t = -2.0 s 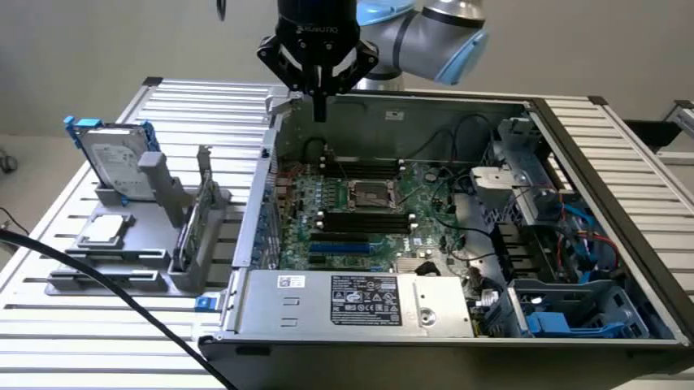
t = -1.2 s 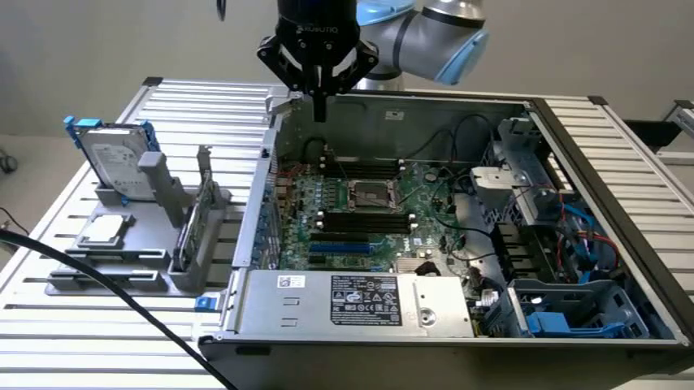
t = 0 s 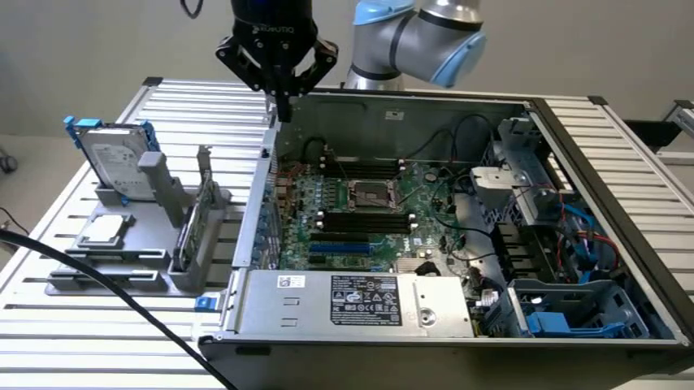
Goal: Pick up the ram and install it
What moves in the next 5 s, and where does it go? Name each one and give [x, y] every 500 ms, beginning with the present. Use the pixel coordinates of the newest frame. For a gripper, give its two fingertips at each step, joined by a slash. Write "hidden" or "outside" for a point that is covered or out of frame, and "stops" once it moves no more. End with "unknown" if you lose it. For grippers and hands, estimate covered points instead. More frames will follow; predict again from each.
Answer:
gripper: [287, 117]/[286, 117] [268, 119]/[268, 119] [250, 122]/[250, 122] [232, 125]/[231, 125] [214, 128]/[214, 128] [196, 130]/[196, 130] [182, 132]/[181, 132] [169, 134]/[168, 134] [156, 136]/[156, 136] [145, 139]/[144, 139] [132, 142]/[132, 142]

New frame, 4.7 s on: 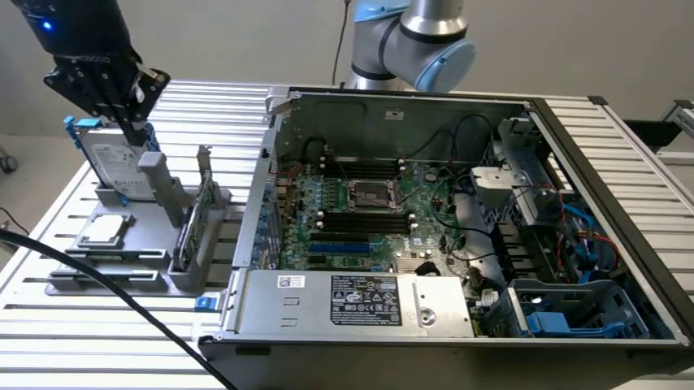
gripper: [139, 140]/[139, 140] [128, 144]/[127, 144] [121, 148]/[120, 148] [115, 154]/[115, 154] [109, 157]/[109, 157] [103, 162]/[102, 161] [98, 166]/[97, 166] [93, 171]/[93, 171] [89, 178]/[89, 178] [87, 187]/[86, 187] [84, 195]/[83, 195]

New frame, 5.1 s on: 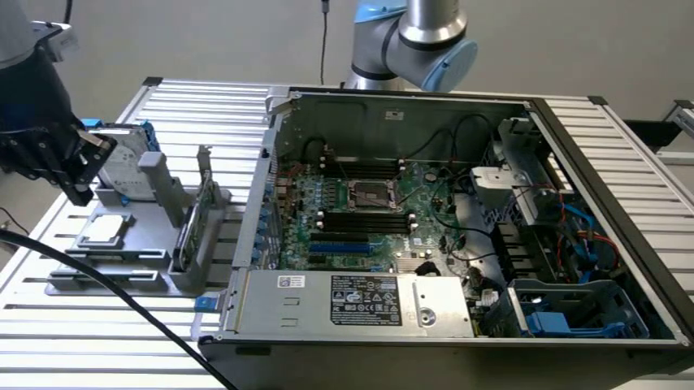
gripper: [83, 197]/[83, 197] [81, 204]/[81, 204] [80, 208]/[79, 208] [78, 210]/[77, 210] [72, 213]/[72, 213] [71, 216]/[71, 216] [66, 219]/[65, 219] stops

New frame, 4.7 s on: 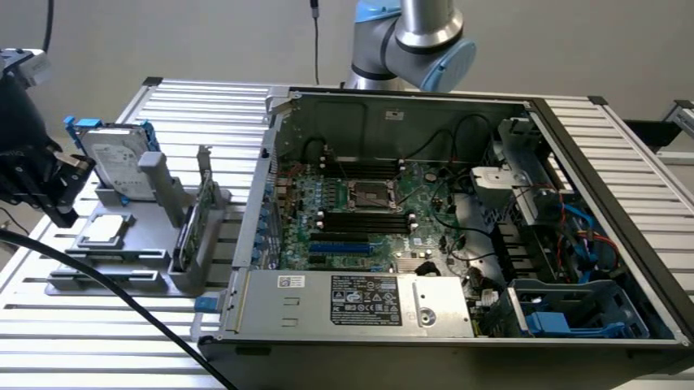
gripper: [67, 221]/[67, 221] [67, 221]/[67, 221] [67, 221]/[67, 221] [68, 221]/[68, 221] [70, 223]/[69, 223] [72, 225]/[71, 225] [74, 227]/[74, 227] [76, 229]/[76, 229] [79, 230]/[78, 231] [81, 232]/[80, 233] [83, 235]/[83, 235]

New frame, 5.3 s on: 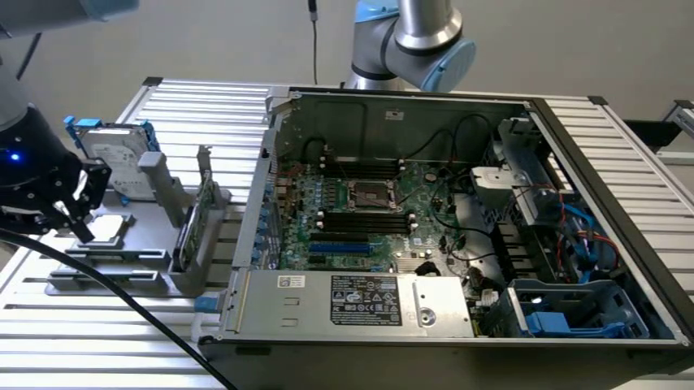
gripper: [84, 236]/[84, 236] [86, 238]/[86, 238] [87, 239]/[87, 240] [89, 241]/[88, 241] [90, 242]/[90, 242] [90, 243]/[90, 243] [88, 244]/[88, 244] [86, 246]/[85, 247] [84, 249]/[84, 249] [84, 251]/[84, 252] [84, 260]/[84, 260]

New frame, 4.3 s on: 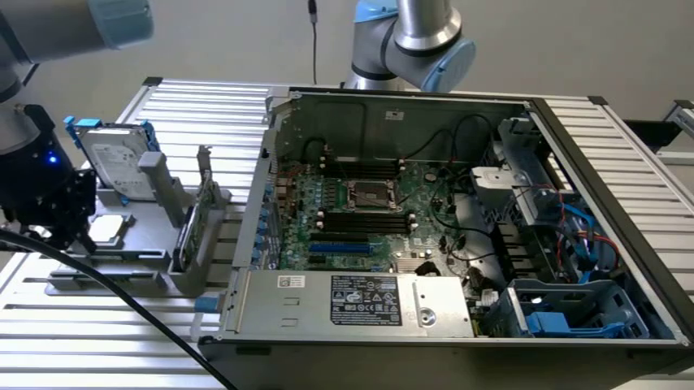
gripper: [84, 250]/[84, 250] [83, 257]/[83, 257] [86, 262]/[85, 262] [91, 262]/[85, 270] [94, 263]/[87, 277] [97, 268]/[90, 281] [100, 267]/[94, 281] [101, 269]/[95, 283] stops

